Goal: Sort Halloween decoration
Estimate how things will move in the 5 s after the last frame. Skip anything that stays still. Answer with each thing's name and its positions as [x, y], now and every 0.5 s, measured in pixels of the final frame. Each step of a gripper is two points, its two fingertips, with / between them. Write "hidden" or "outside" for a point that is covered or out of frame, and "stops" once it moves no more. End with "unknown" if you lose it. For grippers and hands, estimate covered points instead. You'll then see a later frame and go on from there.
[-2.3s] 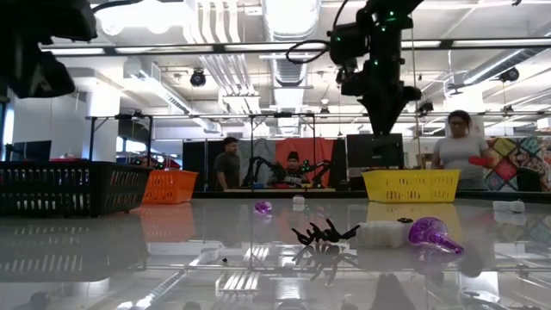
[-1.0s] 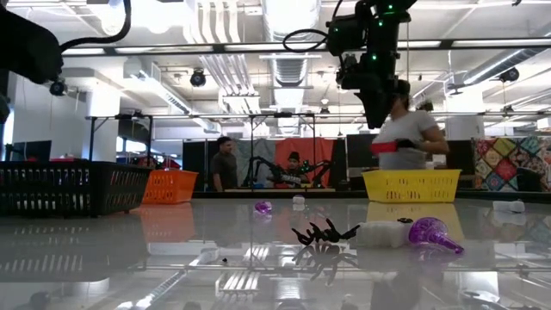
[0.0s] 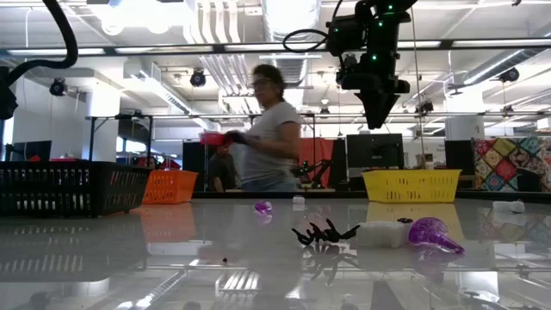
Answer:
small black toy spider: hidden hidden hidden hidden hidden [57, 128] [113, 138] [141, 151] [145, 164] hidden hidden
robot's left gripper: outside outside outside outside outside [63, 125]/[63, 125] [119, 137]/[119, 137] [141, 153]/[141, 153] [145, 170]/[146, 170] [151, 157]/[154, 157] [164, 128]/[166, 128]
robot's right gripper: [373, 129]/[378, 128] [373, 129]/[378, 128] [373, 129]/[378, 128] [373, 129]/[378, 128] [373, 129]/[378, 128] [372, 129]/[377, 128] [366, 128]/[371, 128] [365, 128]/[371, 128] [365, 128]/[371, 128] [357, 127]/[364, 127] [330, 133]/[338, 136]

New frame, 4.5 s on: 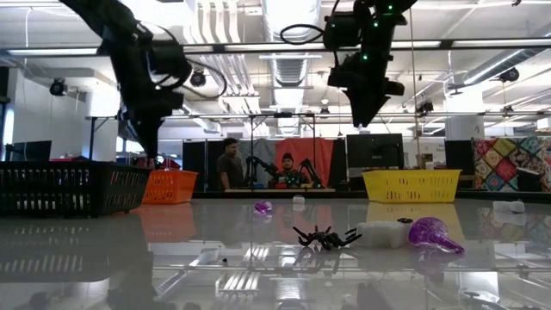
white plastic toy: [299, 200] [299, 200] [299, 200] [299, 200] [298, 198] [293, 197] [287, 200] stops
purple plastic gem: hidden hidden hidden hidden hidden [304, 202] [315, 202] [327, 171] [344, 139] [379, 142] [401, 160]
robot's left gripper: [151, 157]/[154, 157] [164, 128]/[166, 128] [164, 120]/[166, 119] [163, 120]/[165, 118] [162, 120]/[164, 119] [161, 121]/[163, 119] [159, 121]/[161, 120] stops
robot's right gripper: [357, 127]/[364, 127] [330, 133]/[338, 136] [315, 176]/[321, 177] [300, 190]/[306, 192] [294, 200]/[300, 201] [301, 204]/[303, 204] [308, 204]/[308, 204] [310, 169]/[310, 169] [339, 138]/[339, 138] [376, 147]/[376, 147] [401, 167]/[401, 167]

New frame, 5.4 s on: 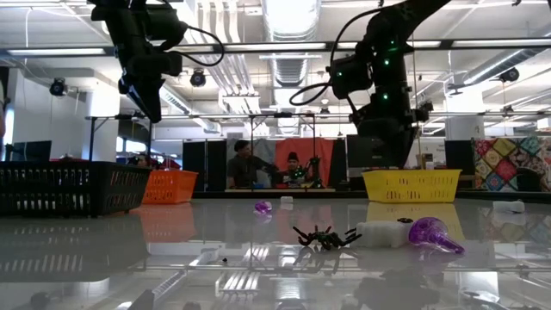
robot's left gripper: [155, 122]/[157, 121] [156, 124]/[157, 123] [157, 124]/[159, 122] [149, 118]/[150, 113] [137, 105]/[137, 98] [128, 99]/[127, 92] [134, 98]/[133, 91] [136, 97]/[135, 90] stops
robot's right gripper: [402, 166]/[403, 165] [406, 158]/[411, 157] [414, 121]/[419, 121] [438, 118]/[443, 119] [458, 127]/[466, 125] [477, 145]/[488, 142] [486, 177]/[503, 174] [498, 183]/[517, 181] [505, 193]/[523, 190] stops

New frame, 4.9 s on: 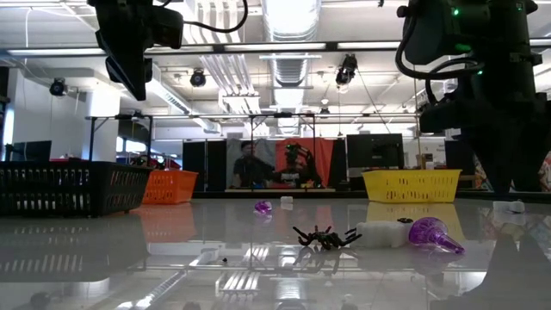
white plastic toy: [509, 207] [509, 207] [509, 207] [507, 207] [486, 200] [419, 169] [338, 135] [248, 99] [180, 107] [122, 122] hidden
robot's left gripper: [139, 97]/[138, 89] [142, 100]/[141, 93] [142, 100]/[141, 93] [142, 100]/[141, 93] [142, 100]/[141, 93] [135, 101]/[134, 95] [127, 100]/[122, 93] [120, 87]/[117, 81] [119, 81]/[116, 76] [119, 73]/[115, 69] [110, 90]/[106, 86]
robot's right gripper: [508, 193]/[526, 190] [506, 194]/[526, 191] [508, 207]/[530, 205] [511, 221]/[529, 219] [516, 224]/[517, 224] [437, 178]/[437, 179] [318, 126]/[318, 126] [244, 103]/[244, 104] [175, 104]/[176, 105] [117, 127]/[118, 128] [99, 122]/[109, 133]

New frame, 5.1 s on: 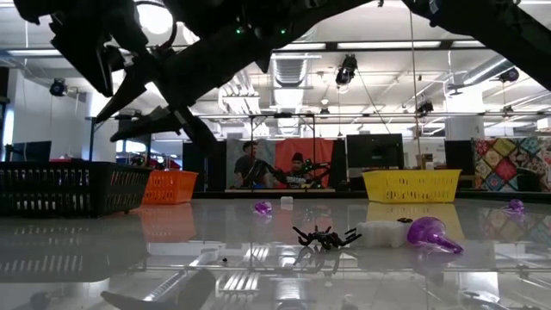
purple plastic gem: [263, 208] [263, 208] [263, 207] [271, 206] [272, 206] [268, 206] [262, 202] [264, 186] [303, 168] [336, 135] [388, 129]
robot's left gripper: [107, 95]/[103, 91] [106, 97]/[102, 93] [109, 96]/[104, 93] [112, 94]/[108, 91] [115, 93]/[110, 90] [115, 93]/[111, 90] [116, 93]/[111, 90] [115, 93]/[110, 90] [113, 87]/[109, 83] [112, 80]/[107, 76] [114, 80]/[110, 76]
robot's right gripper: [99, 122]/[111, 135] [198, 152]/[213, 160] [244, 182]/[259, 186] [261, 201]/[274, 202] [267, 215]/[278, 215] [263, 212]/[272, 213] [267, 212]/[267, 212] [258, 188]/[258, 188] [306, 168]/[306, 168] [339, 133]/[339, 133] [393, 133]/[393, 133]

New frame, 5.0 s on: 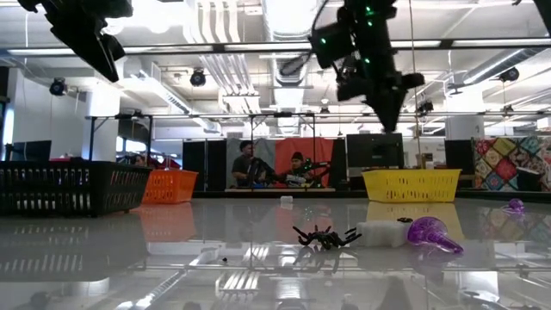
purple plastic gem: [388, 129] [400, 152] hidden hidden hidden hidden hidden hidden hidden hidden hidden
robot's left gripper: [114, 80]/[110, 76] [128, 81]/[125, 77] [154, 78]/[152, 74] [173, 87]/[171, 82] [202, 96]/[198, 85] [207, 111]/[201, 99] [245, 120]/[236, 107] [281, 167]/[272, 159] [319, 210]/[306, 206] [320, 256]/[309, 259] [284, 250]/[283, 250]
robot's right gripper: [393, 133]/[393, 133] [407, 158]/[407, 158] [405, 158]/[410, 156] [408, 140]/[414, 138] [407, 118]/[414, 117] [406, 114]/[415, 114] stops

